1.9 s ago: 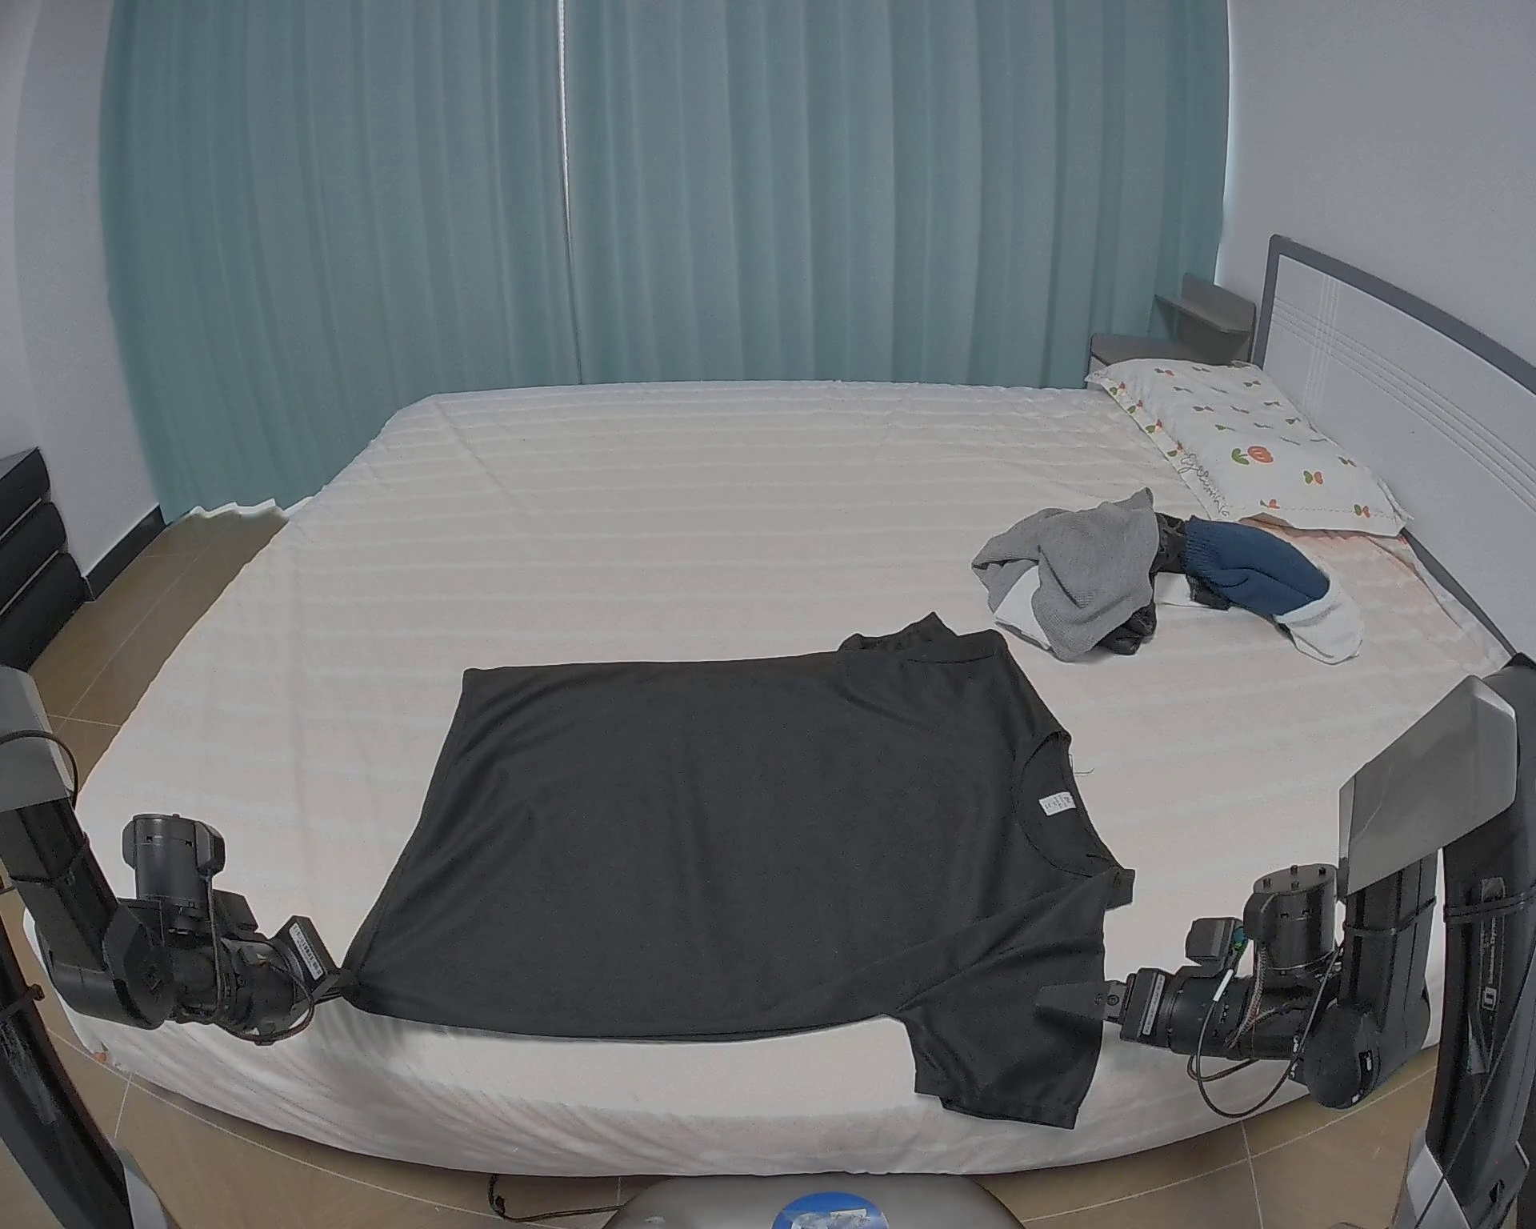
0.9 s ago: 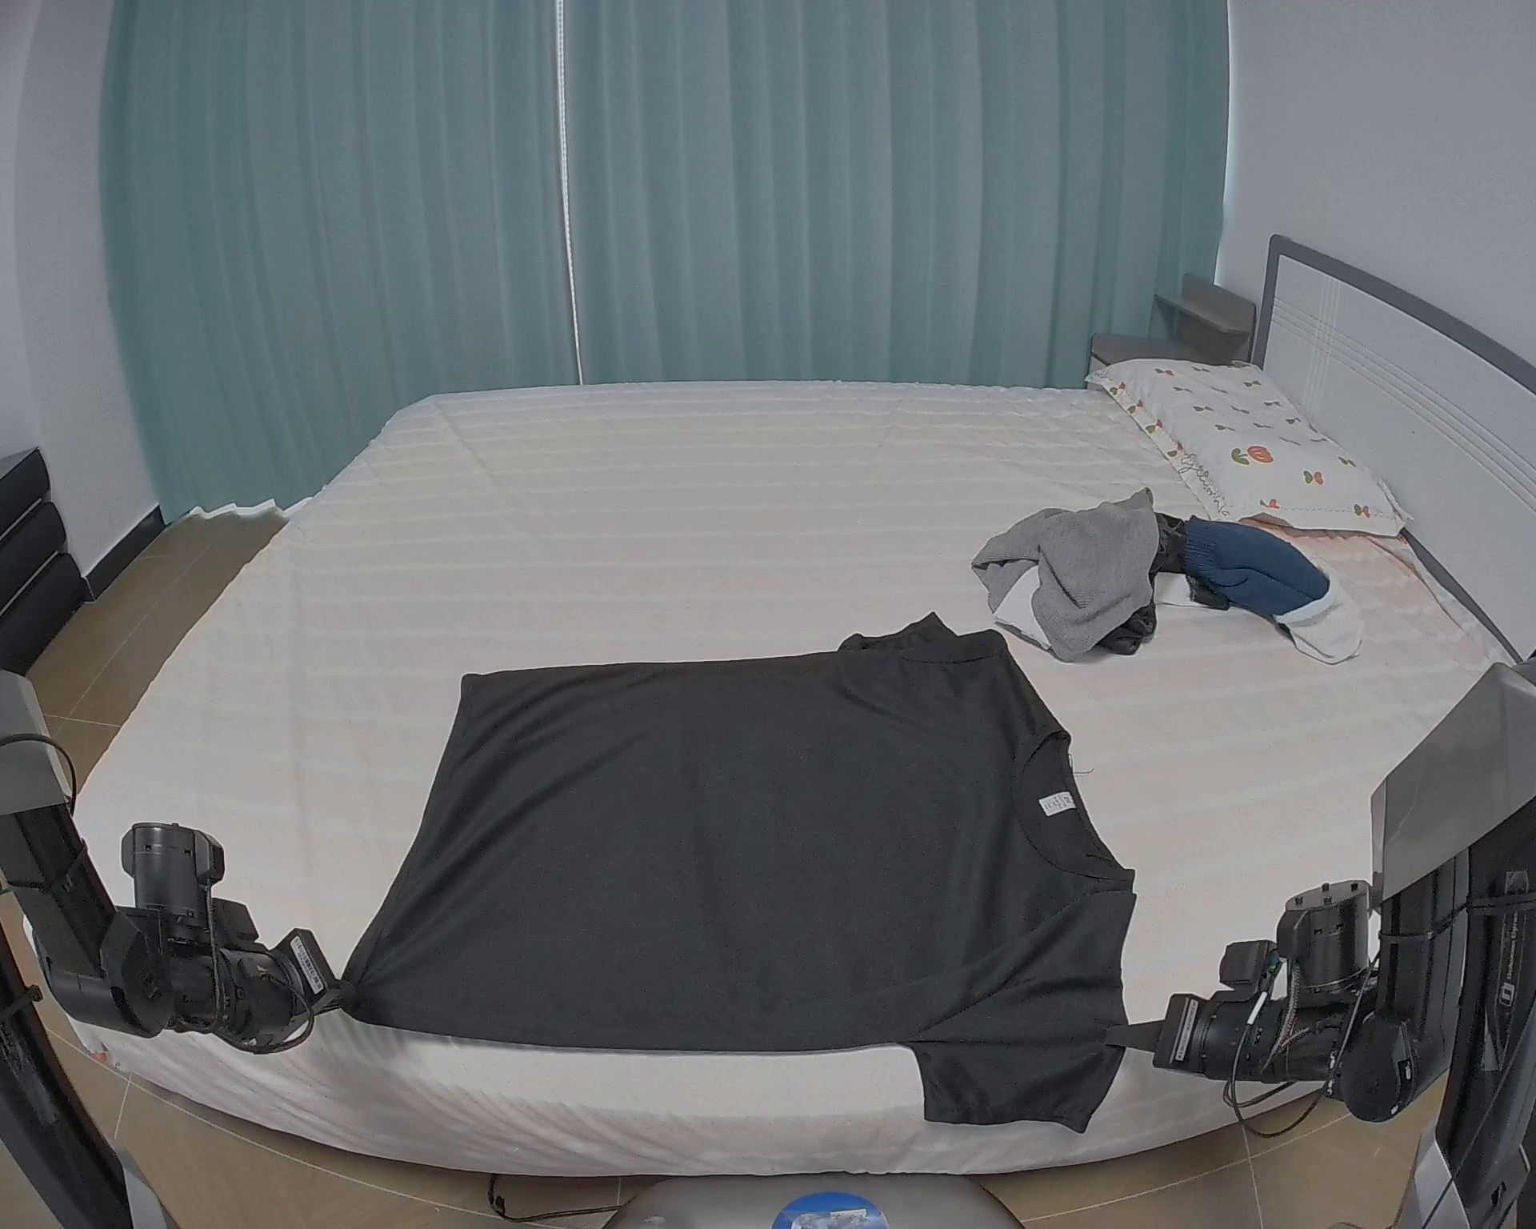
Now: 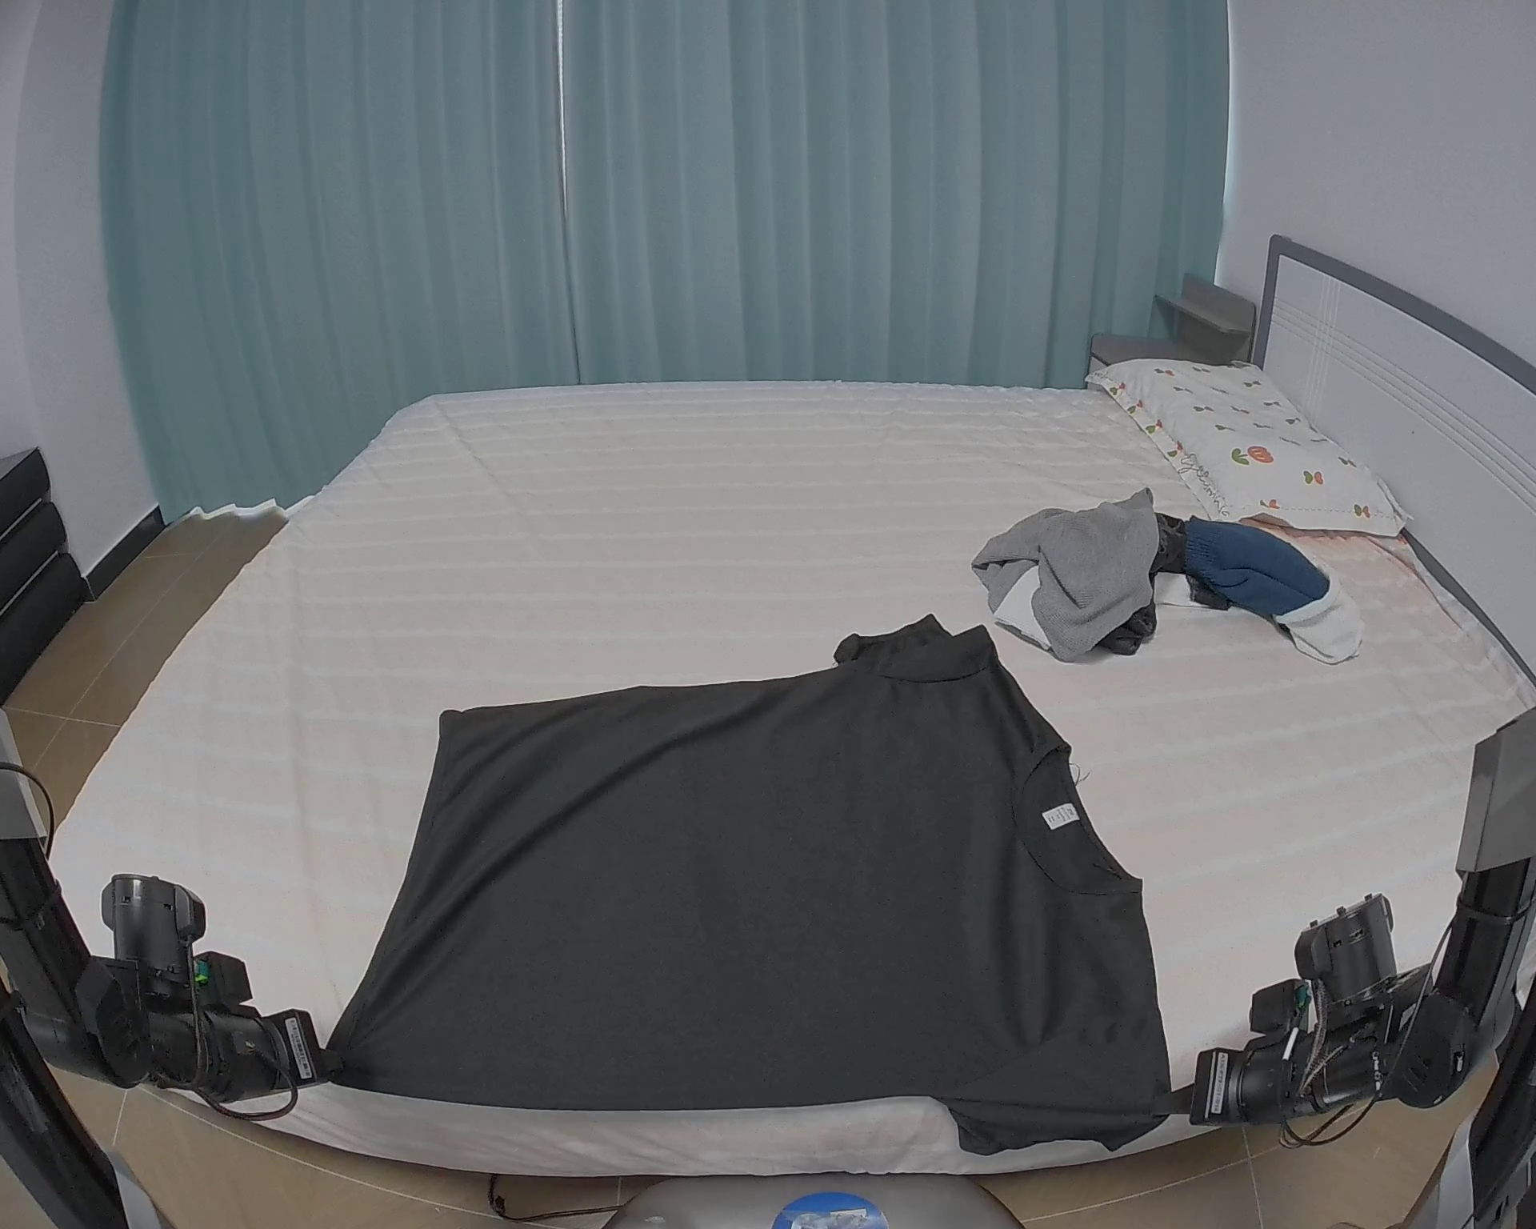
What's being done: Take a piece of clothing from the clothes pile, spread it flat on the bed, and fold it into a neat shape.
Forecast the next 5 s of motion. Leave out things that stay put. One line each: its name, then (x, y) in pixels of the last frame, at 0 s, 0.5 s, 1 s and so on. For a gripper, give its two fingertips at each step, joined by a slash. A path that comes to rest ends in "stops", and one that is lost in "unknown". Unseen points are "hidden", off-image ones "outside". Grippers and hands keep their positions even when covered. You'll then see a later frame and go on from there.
black T-shirt: (766, 898) (768, 929) (768, 948) (768, 945) (770, 906) (772, 886) stops
robot's left gripper: (330, 1067)/(335, 1066) (322, 1102)/(327, 1102) (312, 1129)/(318, 1129) (297, 1108)/(303, 1109) (321, 979)/(326, 977) (304, 945)/(308, 942) (291, 977)/(296, 974) (285, 1034)/(290, 1033) (292, 989)/(297, 987) (318, 955)/(323, 952) (344, 944)/(349, 942)
robot's right gripper: (1160, 1101)/(1165, 1101) (1181, 1124)/(1186, 1124) (1195, 1144)/(1200, 1143) (1201, 1118)/(1206, 1117) (1206, 958)/(1211, 959) (1209, 921)/(1214, 922) (1212, 929)/(1216, 929) (1211, 967)/(1216, 967) (1186, 928)/(1191, 929) (1144, 880)/(1149, 881) (1127, 866)/(1132, 868)

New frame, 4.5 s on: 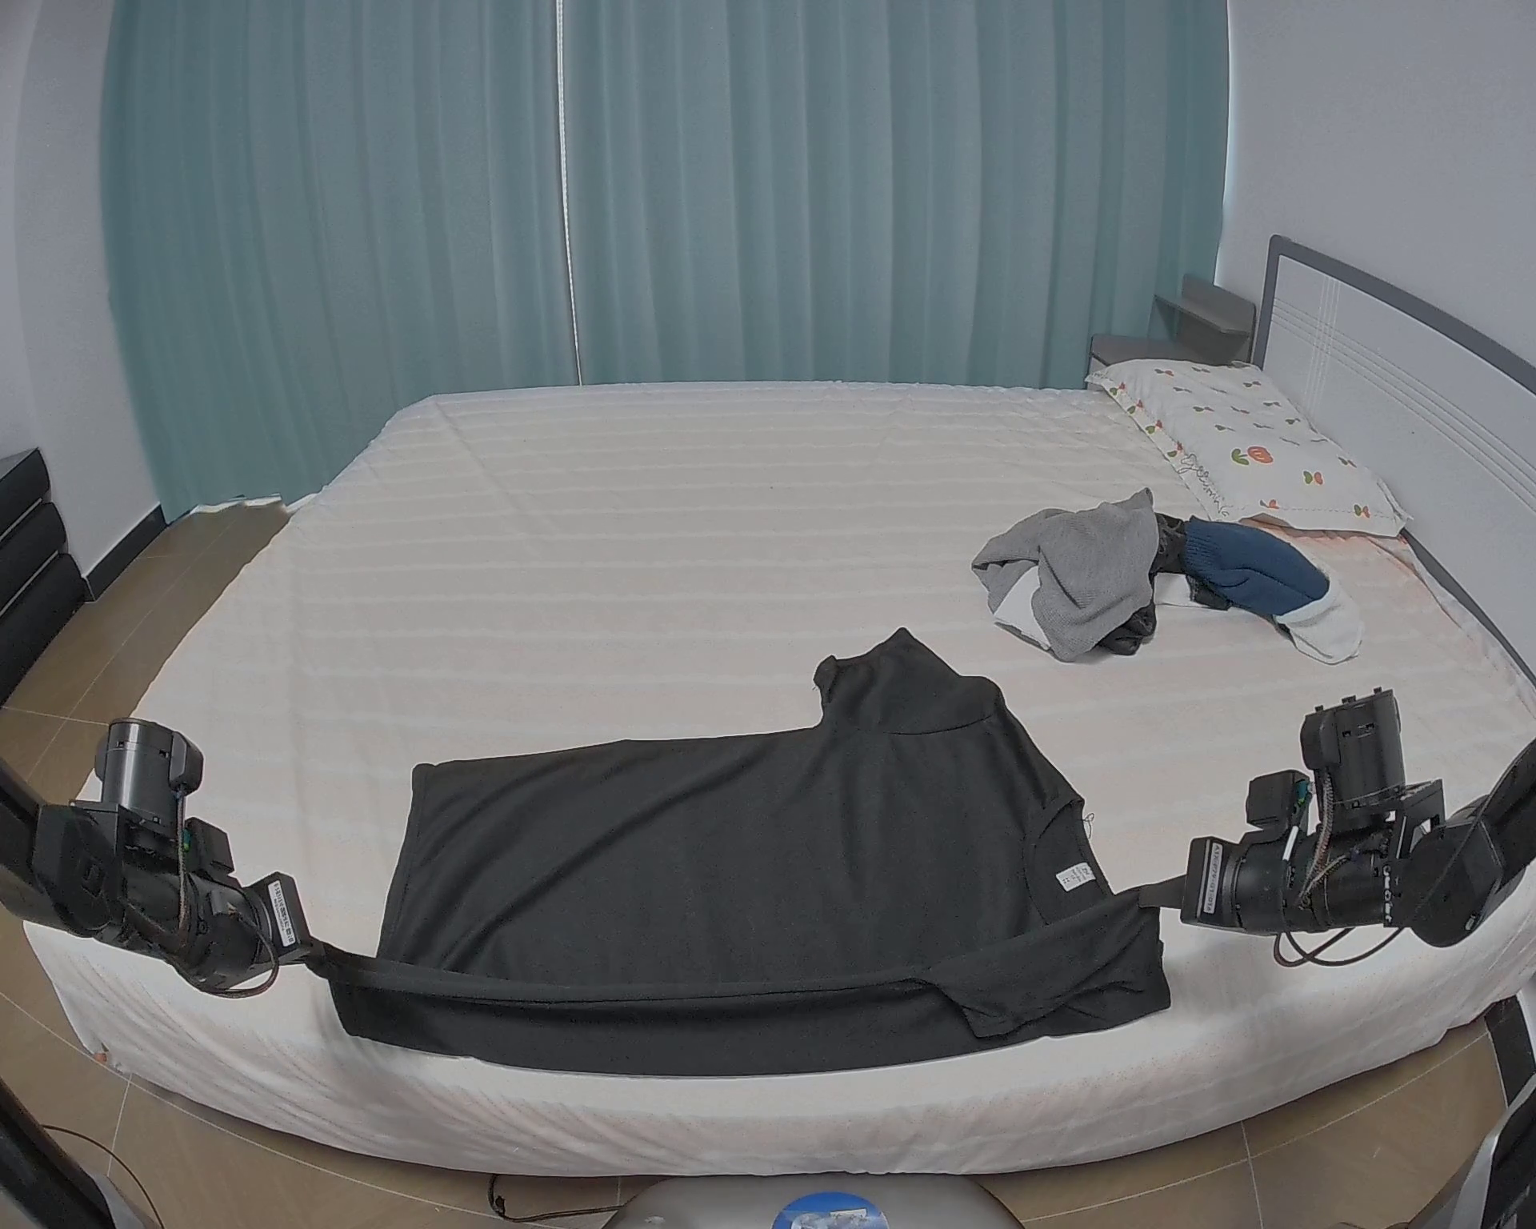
robot's left gripper: (318, 955)/(323, 952) (344, 944)/(349, 942) (355, 950)/(391, 932) (344, 962)/(419, 908) (363, 991)/(415, 910) (366, 1006)/(416, 929) stops
robot's right gripper: (1144, 880)/(1149, 881) (1127, 866)/(1132, 868) (1091, 864)/(1123, 878) (1072, 829)/(1139, 894) (1032, 915)/(1104, 988) (1007, 909)/(1077, 988) (989, 908)/(1058, 983) (1029, 938)/(1034, 944) (1037, 956)/(1042, 961) (1016, 973)/(1079, 1023) (1037, 892)/(1110, 962)

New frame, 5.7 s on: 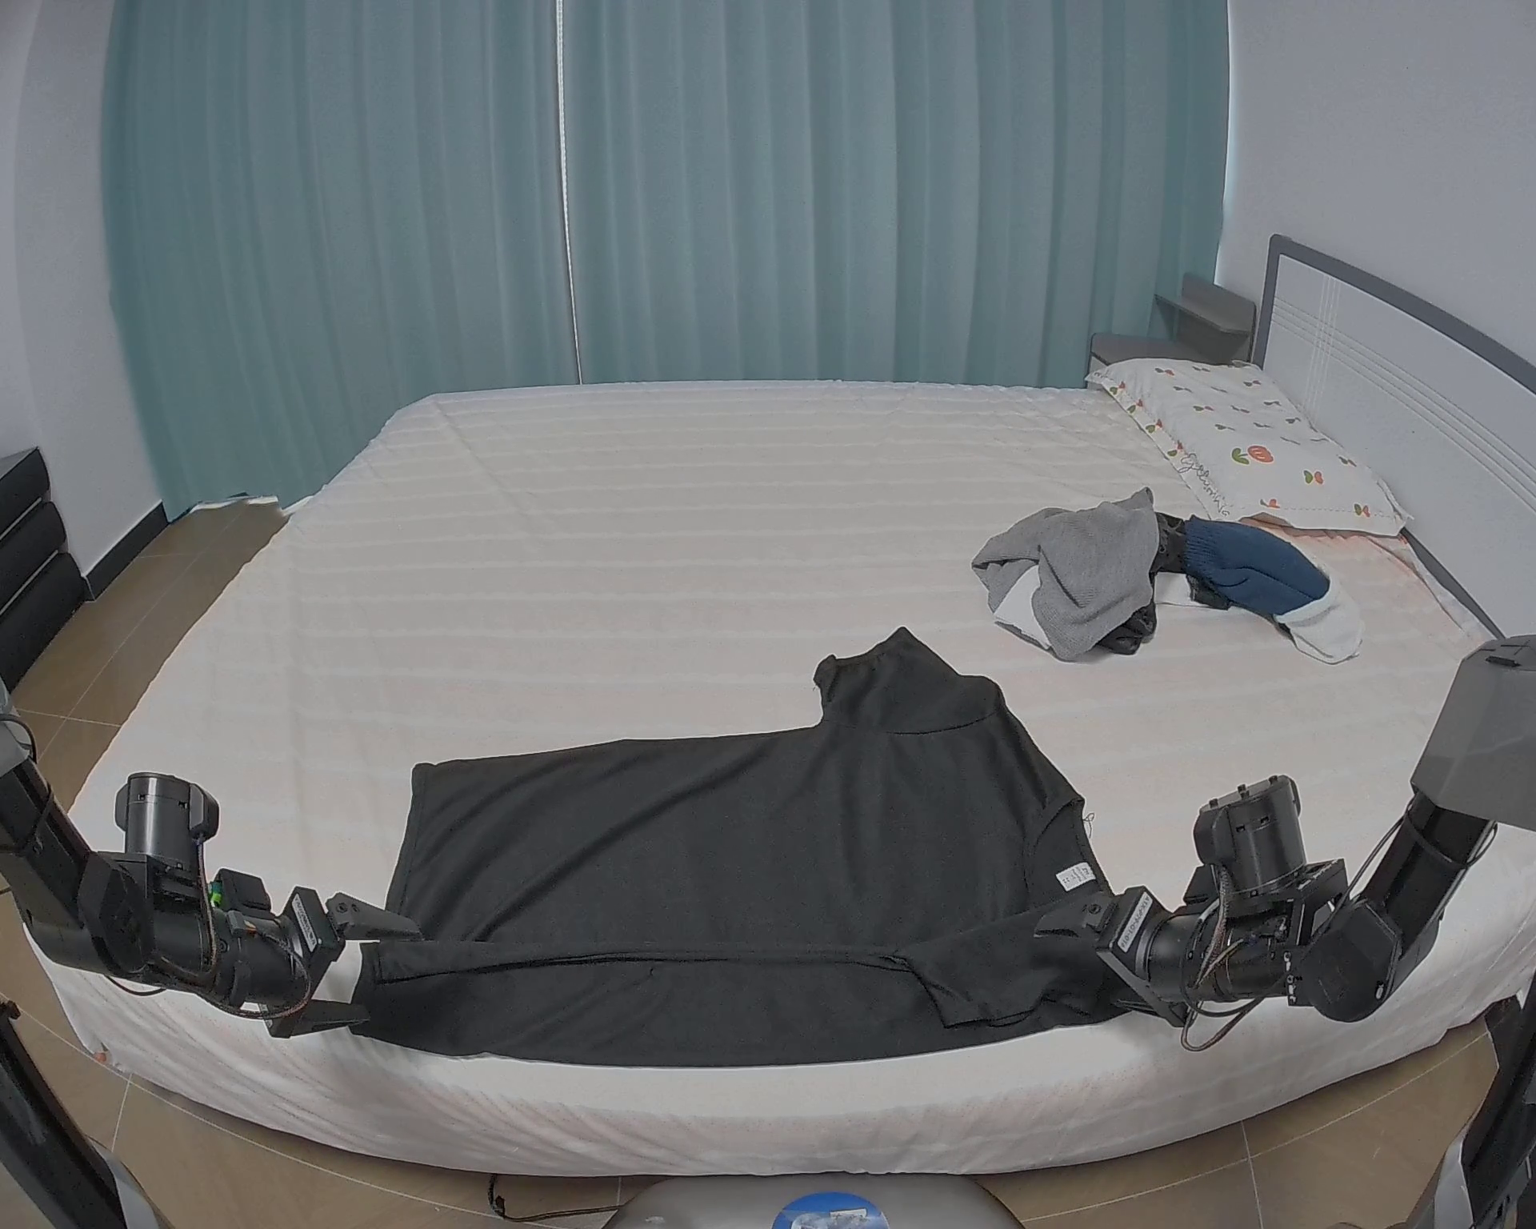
robot's left gripper: (367, 1013)/(417, 936) (367, 1013)/(417, 936) (367, 1013)/(417, 936) (367, 1013)/(417, 936) (367, 1012)/(417, 935) (364, 992)/(404, 899) (351, 972)/(387, 875) (357, 976)/(396, 880) (379, 1006)/(436, 922) (407, 992)/(477, 921) (380, 904)/(433, 820)
robot's right gripper: (1044, 922)/(1115, 988) (1037, 926)/(1111, 974) (1041, 909)/(1111, 957) (1024, 889)/(1091, 939) (980, 910)/(1046, 963) (1033, 843)/(1077, 922) (1052, 829)/(1093, 910) (1056, 824)/(1097, 906) (1053, 828)/(1095, 909) stops

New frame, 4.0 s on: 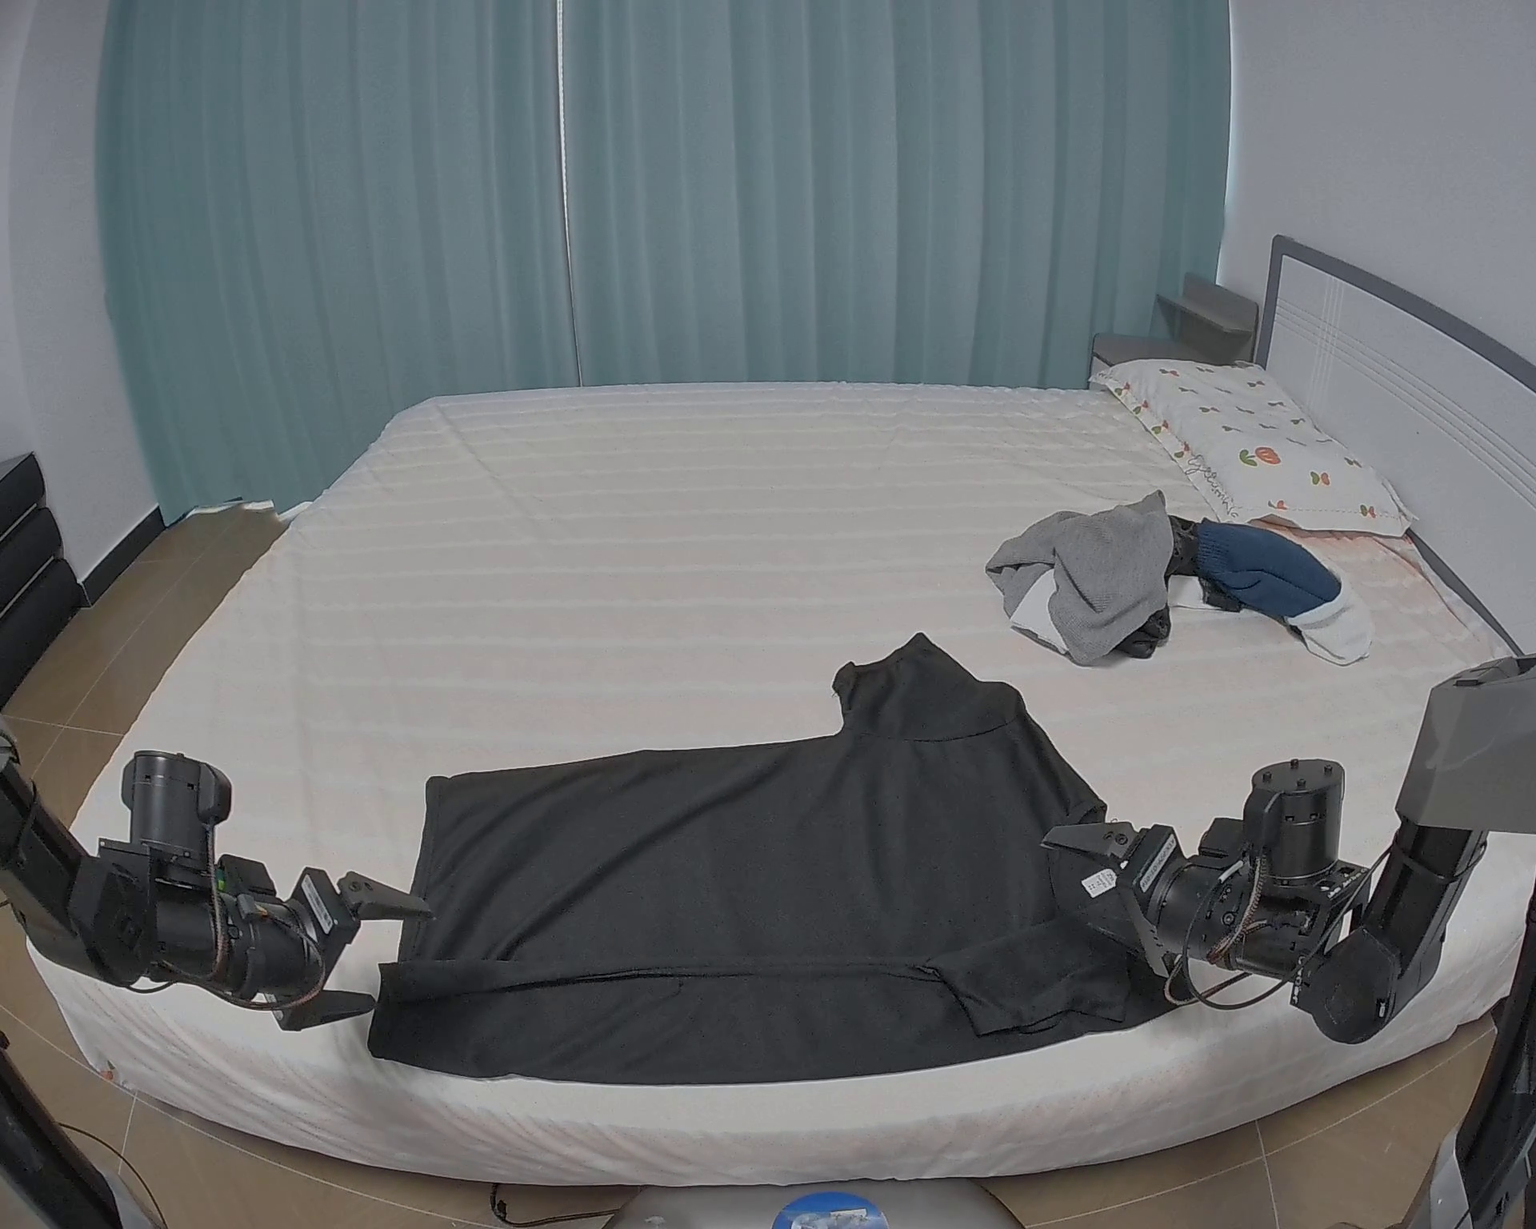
robot's left gripper: (379, 1006)/(436, 922) (407, 992)/(477, 921) (380, 904)/(433, 820) (372, 918)/(423, 837) (395, 952)/(457, 882) (423, 930)/(430, 923) (409, 935)/(413, 931) stops
robot's right gripper: (1053, 828)/(1095, 909) (1051, 830)/(1093, 911) (1050, 836)/(1093, 915) (1051, 840)/(1094, 919) (1052, 839)/(1095, 918) (1065, 831)/(1106, 910) (1077, 841)/(1126, 909) (1077, 856)/(1131, 911) (1072, 866)/(1126, 918) (1105, 887)/(1108, 890) (1115, 860)/(1117, 863)

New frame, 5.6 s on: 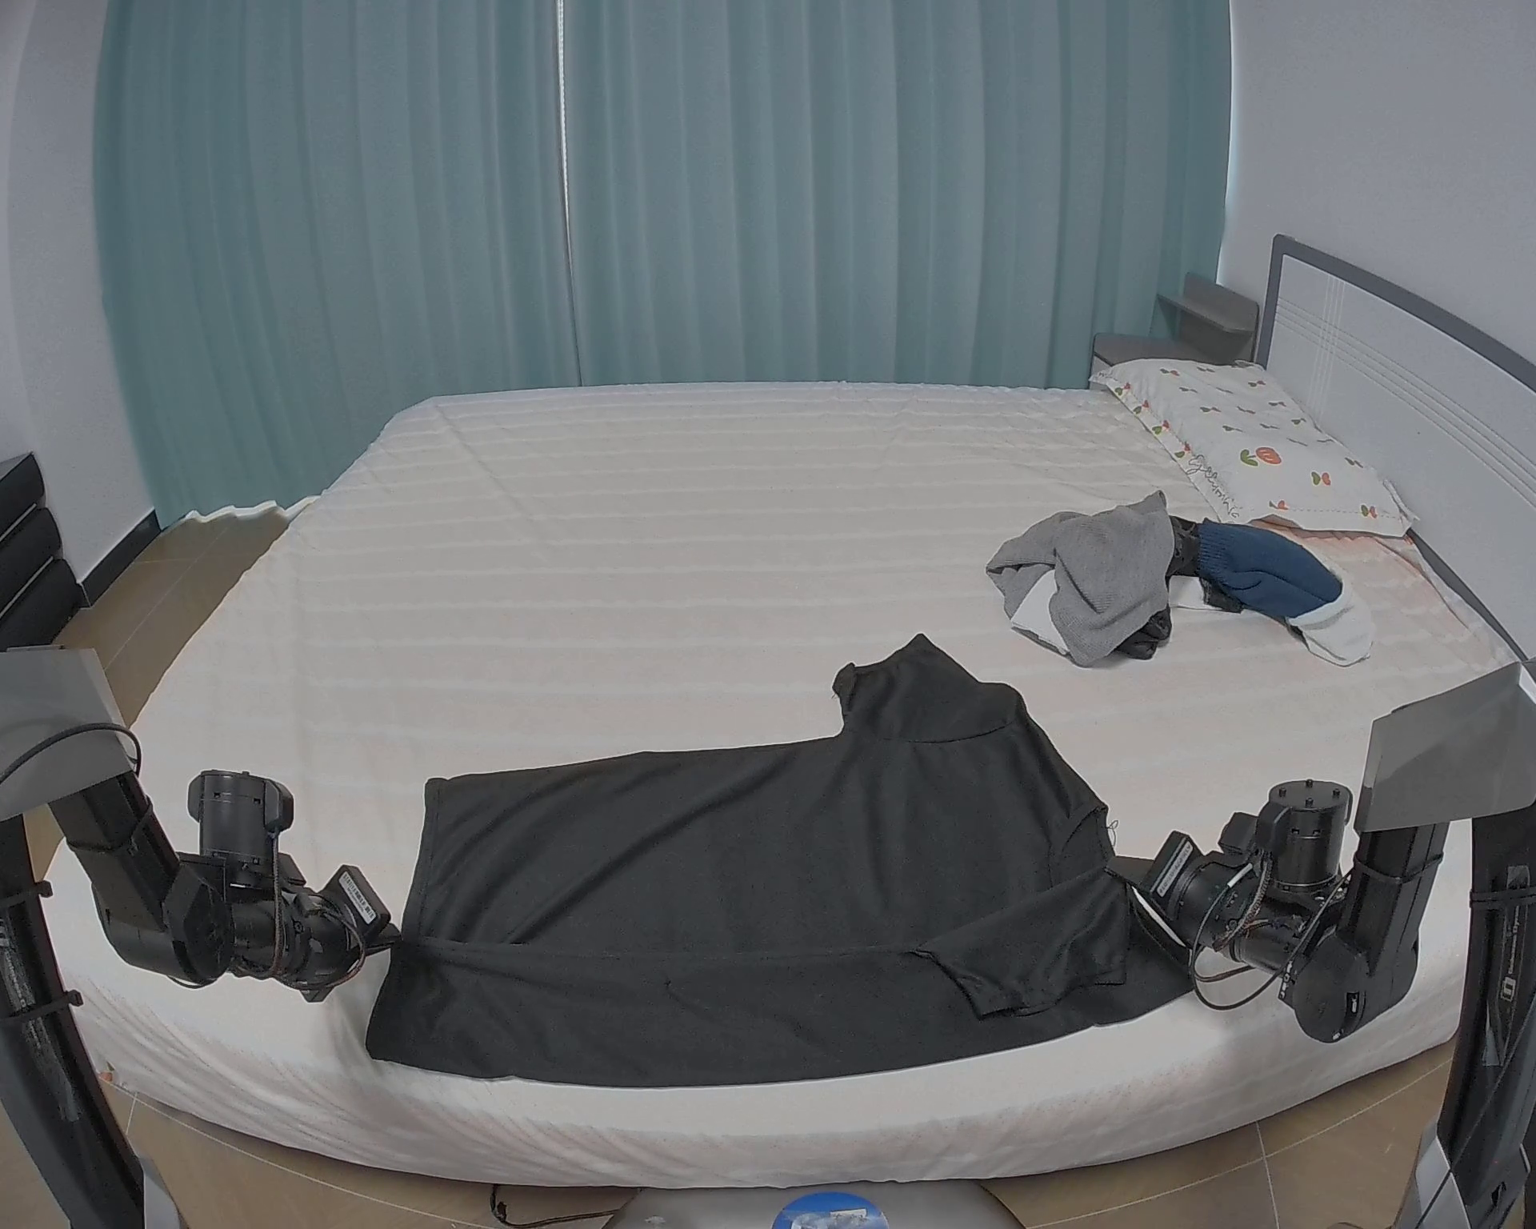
black T-shirt: (787, 900) (787, 900) (783, 902) (771, 905) (760, 922) (758, 941) stops
robot's left gripper: (393, 939)/(397, 935) (383, 951)/(408, 922) (365, 973)/(422, 902) (366, 972)/(420, 899) (345, 944)/(396, 868) (347, 857)/(397, 780) (390, 831)/(447, 772) (380, 828)/(435, 771) (409, 805)/(413, 801) (386, 786)/(389, 782) (382, 773)/(385, 769)
robot's right gripper: (1117, 853)/(1119, 856) (1104, 848)/(1124, 870) (1115, 814)/(1155, 880) (1119, 813)/(1159, 879) (1116, 820)/(1157, 886) (1113, 830)/(1154, 896) (1105, 845)/(1144, 914) (1092, 851)/(1133, 918) (1086, 817)/(1126, 884) (1029, 754)/(1086, 813) (980, 688)/(1045, 735)

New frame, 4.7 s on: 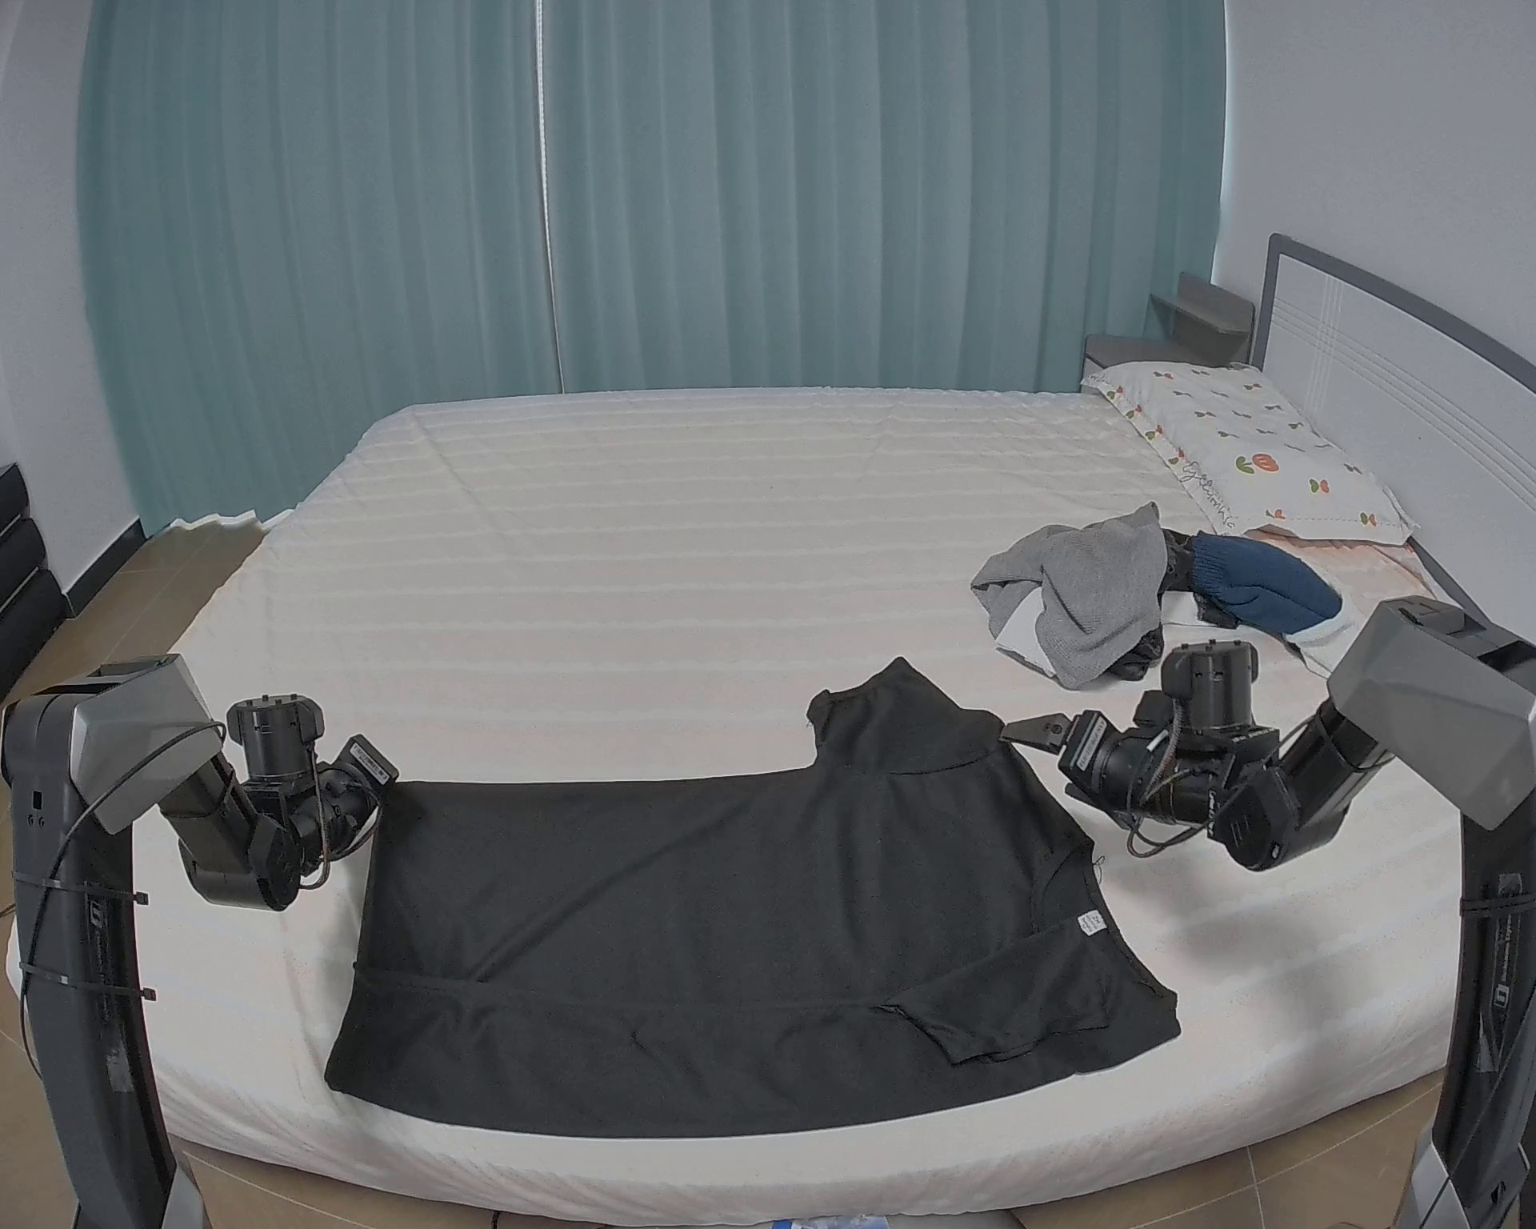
black T-shirt: (751, 936) (751, 936) (751, 936) (751, 934) (748, 929) (744, 924) (744, 926) (744, 928) (747, 950) (751, 977) (756, 982)
robot's left gripper: (383, 775)/(386, 771) (383, 774)/(386, 770) (384, 776)/(387, 772) (382, 773)/(385, 769) (374, 758)/(377, 754) (363, 744)/(366, 740) (359, 740)/(361, 735) (355, 750)/(358, 746) (350, 783)/(353, 780) (350, 853)/(354, 850) (355, 936)/(360, 935)
robot's right gripper: (1005, 719)/(1066, 773) (968, 683)/(1034, 726) (956, 684)/(1017, 722) (1005, 690)/(1008, 692) (1042, 660)/(1045, 663) (1044, 671)/(1047, 674) (1037, 684)/(1040, 687) (1051, 689)/(1054, 692) (1067, 743)/(1071, 746) (1082, 817)/(1086, 819) (1086, 865)/(1090, 867)

